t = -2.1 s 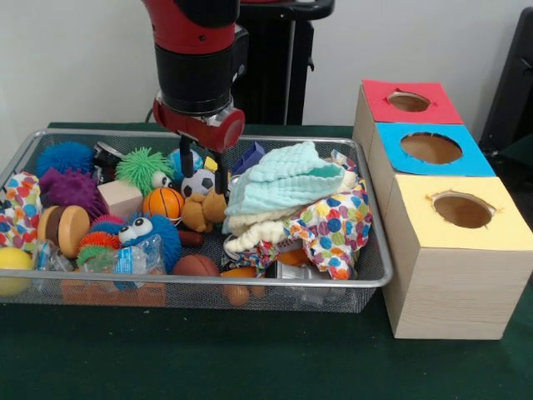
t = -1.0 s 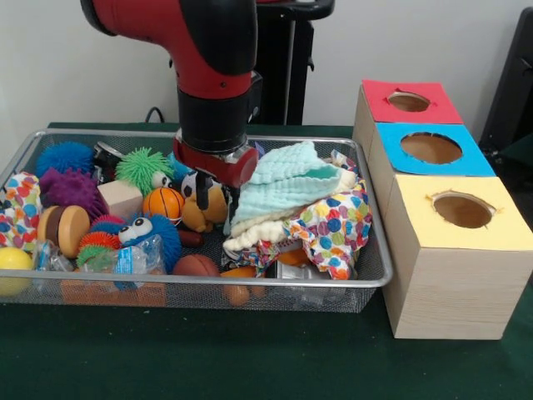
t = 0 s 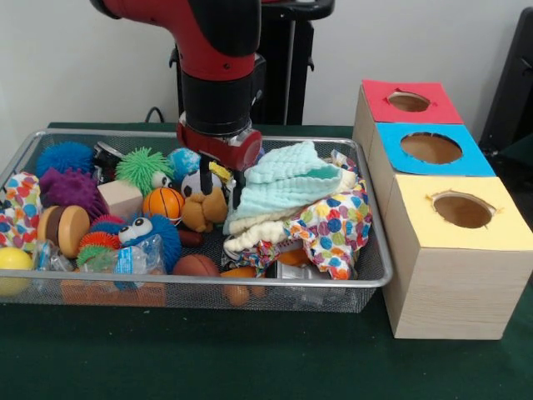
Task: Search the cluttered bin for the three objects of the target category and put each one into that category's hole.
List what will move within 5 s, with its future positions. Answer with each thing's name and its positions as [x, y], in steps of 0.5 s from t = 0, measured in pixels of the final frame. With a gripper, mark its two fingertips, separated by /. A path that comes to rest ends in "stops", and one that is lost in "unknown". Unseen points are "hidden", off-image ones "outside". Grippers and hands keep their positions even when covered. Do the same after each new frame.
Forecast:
small brown teddy bear: [204, 210] [203, 211] [199, 213] [200, 209] [201, 209] [201, 212] [201, 207] [206, 180] [215, 142] [217, 132] [255, 101]
gripper: [230, 204]/[205, 194] [218, 215]/[196, 204] [205, 218]/[184, 207] [204, 210]/[183, 199] [206, 214]/[186, 203] [207, 224]/[191, 216] [201, 220]/[196, 217] [209, 183]/[202, 180] [215, 148]/[209, 146] [218, 141]/[211, 139] [252, 115]/[244, 113]

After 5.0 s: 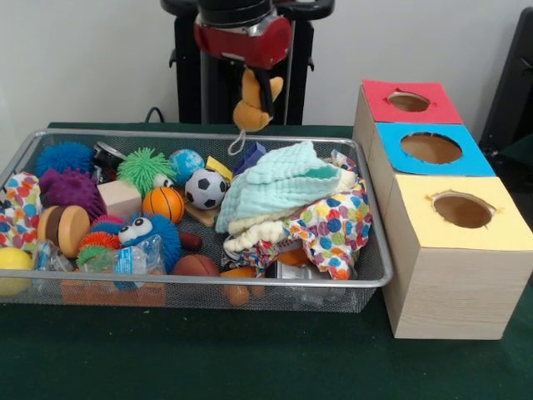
small brown teddy bear: [255, 101] [316, 78] [339, 66] [341, 69] [376, 65] [395, 72] [403, 88] [412, 97] [414, 97] [412, 97] [409, 92]
gripper: [247, 117]/[240, 115] [309, 93]/[302, 91] [339, 77]/[332, 75] [341, 79]/[334, 78] [372, 76]/[366, 74] [398, 75]/[391, 74] [401, 104]/[394, 103] [412, 111]/[405, 109] [415, 111]/[409, 109] [417, 113]/[403, 110] [415, 107]/[401, 103]

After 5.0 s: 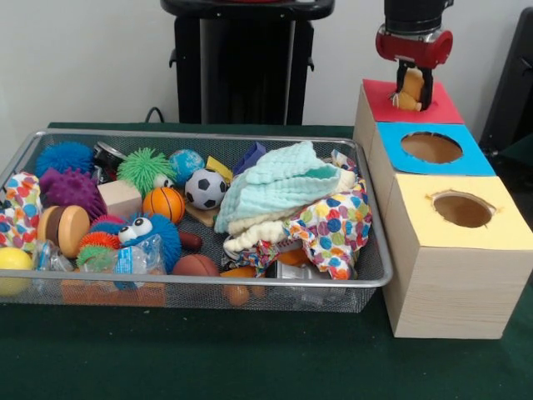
small brown teddy bear: [409, 92] [402, 67] [389, 69] [385, 70] [385, 72] [389, 73] [415, 74] [443, 78] [450, 85] [438, 81] [421, 78]
gripper: [416, 100]/[401, 96] [408, 74]/[387, 66] [395, 76]/[375, 68] [391, 76]/[376, 70] [383, 73]/[383, 73] [389, 77]/[389, 77] [422, 72]/[421, 72] [445, 90]/[444, 90] [450, 93]/[449, 92] [435, 85]/[435, 85] [417, 80]/[416, 80]

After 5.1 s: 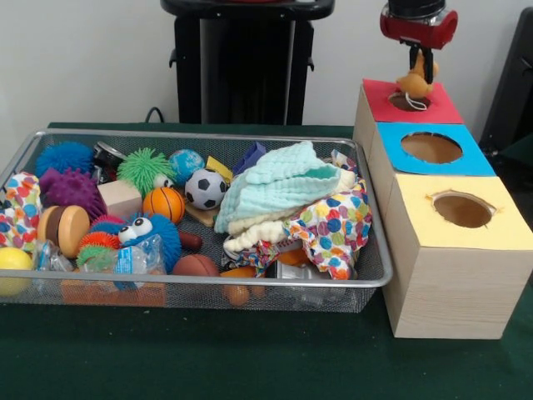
small brown teddy bear: [417, 78] [417, 80] [414, 90] [407, 93] [411, 91] [412, 92] [412, 92] hidden hidden hidden hidden
gripper: [417, 80]/[416, 80] [416, 81]/[416, 81] [413, 93]/[412, 93] [405, 97]/[404, 97] [410, 98]/[392, 92] [408, 99]/[385, 92] [409, 97]/[385, 90] [420, 78]/[394, 73] [428, 58]/[401, 54] [423, 62]/[396, 58] [410, 79]/[384, 73]

